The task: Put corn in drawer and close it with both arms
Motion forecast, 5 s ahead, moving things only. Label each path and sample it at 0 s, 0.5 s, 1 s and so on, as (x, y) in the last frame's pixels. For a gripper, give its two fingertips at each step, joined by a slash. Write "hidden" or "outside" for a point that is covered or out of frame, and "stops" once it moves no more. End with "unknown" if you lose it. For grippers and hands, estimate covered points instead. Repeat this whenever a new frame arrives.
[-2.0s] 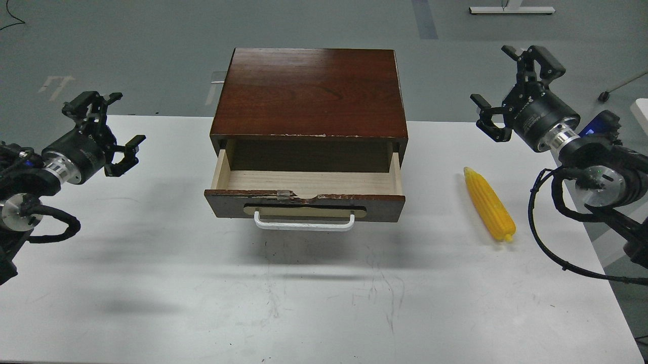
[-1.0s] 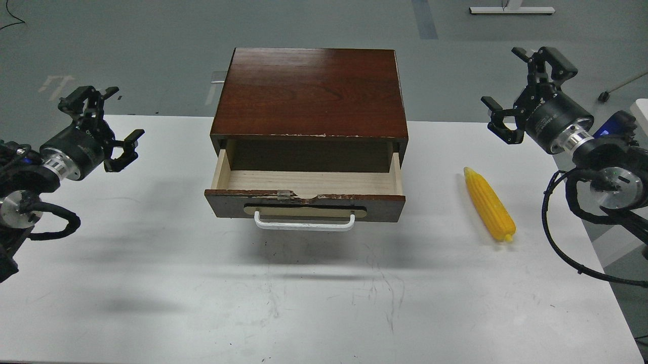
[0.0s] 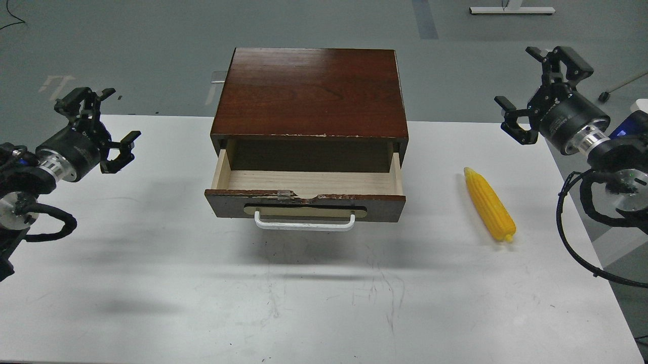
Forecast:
yellow corn cob: (490, 205) (490, 205) (490, 205) (490, 205) (488, 185) (485, 159) (450, 89) (291, 65) (285, 138) (279, 179) (282, 182)
robot's left gripper: (105, 83)/(131, 122) (107, 83)/(133, 122) (107, 82)/(133, 121) (104, 83)/(129, 122) (101, 84)/(126, 123) (89, 82)/(115, 122) (84, 81)/(111, 121) (74, 74)/(103, 114) (63, 72)/(92, 113) stops
robot's right gripper: (535, 42)/(503, 88) (544, 34)/(539, 74) (571, 125)/(608, 129) (508, 187)/(541, 182) (479, 198)/(502, 193) (482, 206)/(484, 205) (450, 29)/(453, 27) (285, 112)/(287, 106) (300, 164)/(307, 130) (313, 167)/(324, 122) (293, 19)/outside

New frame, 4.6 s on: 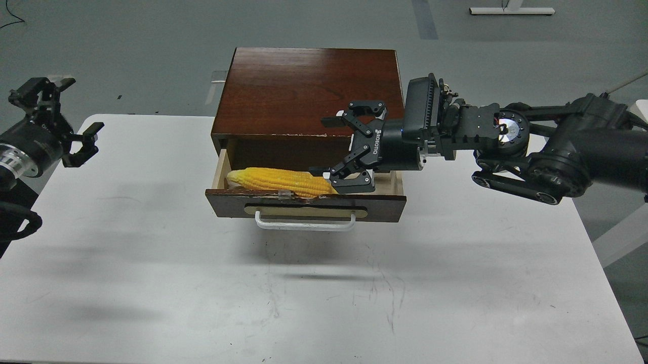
yellow corn cob: (281, 182) (282, 182) (283, 182) (283, 182) (283, 182) (283, 182) (283, 182) (283, 182) (283, 181) (284, 172) (287, 163)
wooden drawer with white handle: (306, 187) (306, 187) (306, 187) (306, 187) (306, 187) (306, 187) (306, 187) (306, 187) (306, 186) (306, 179) (309, 170)
robot's left gripper: (63, 72)/(92, 113) (61, 72)/(91, 113) (62, 72)/(91, 112) outside/(112, 40) (262, 120)/(262, 136) (319, 211)/(319, 211) (321, 268)/(321, 268) (303, 245)/(303, 245) (306, 235)/(306, 235) (298, 213)/(298, 213) (304, 201)/(304, 201)
robot's right gripper: (312, 165)/(323, 119) outside (542, 17)/(518, 65) (552, 69)/(525, 111) (548, 87)/(524, 128) (557, 97)/(535, 138) (558, 107)/(536, 147) (556, 113)/(535, 152) (552, 117)/(533, 156) stops

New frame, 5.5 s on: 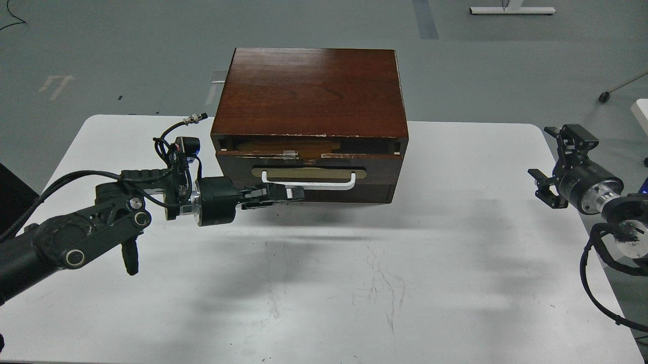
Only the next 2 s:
robot's left gripper: (305, 185)/(305, 185) (308, 162)/(308, 162) (304, 134)/(290, 152) outside/(197, 35) (125, 97)/(143, 136)
robot's right gripper: (553, 123)/(536, 162) (544, 126)/(529, 164) (547, 121)/(531, 160) (551, 77)/(527, 116) (517, 55)/(486, 95)

